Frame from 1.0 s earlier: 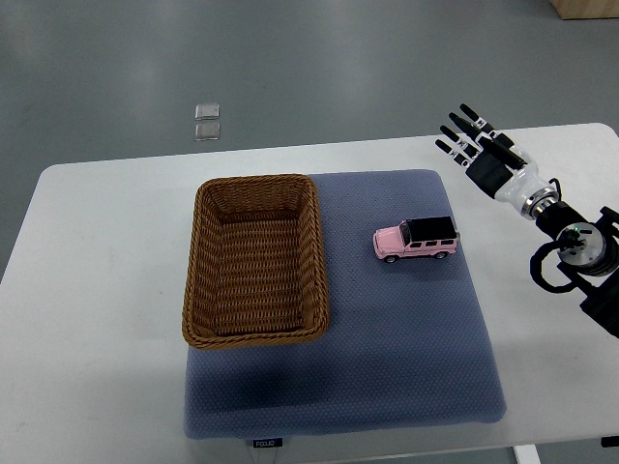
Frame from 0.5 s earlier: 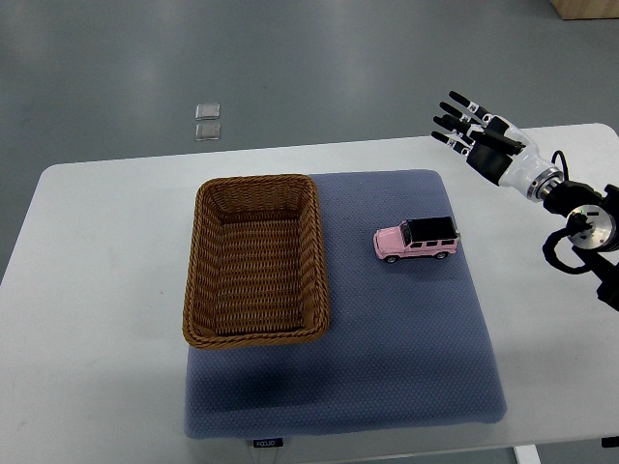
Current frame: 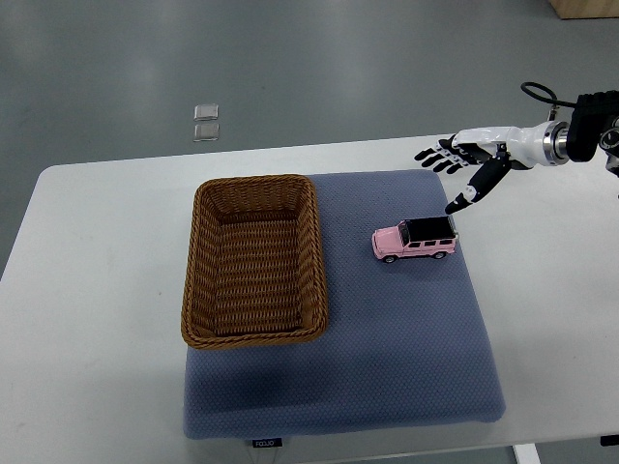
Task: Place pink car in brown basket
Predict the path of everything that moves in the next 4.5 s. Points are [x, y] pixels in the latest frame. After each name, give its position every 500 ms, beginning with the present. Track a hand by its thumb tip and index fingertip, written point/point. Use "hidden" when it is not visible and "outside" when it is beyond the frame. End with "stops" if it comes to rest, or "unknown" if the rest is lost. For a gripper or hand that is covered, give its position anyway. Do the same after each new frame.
pink toy car with black roof: [416, 240] [416, 240] [416, 240] [398, 225] [369, 201] [329, 189] [269, 219] [276, 232] [262, 243] [257, 247]
black and white robot hand: [448, 211]/[416, 158] [442, 237]/[399, 188] [432, 255]/[398, 213] [410, 246]/[383, 207] [382, 219]/[360, 179] [343, 204]/[324, 164] [282, 234]/[261, 192] [294, 233]/[274, 192] [306, 187]/[292, 132] [329, 139]/[330, 84]

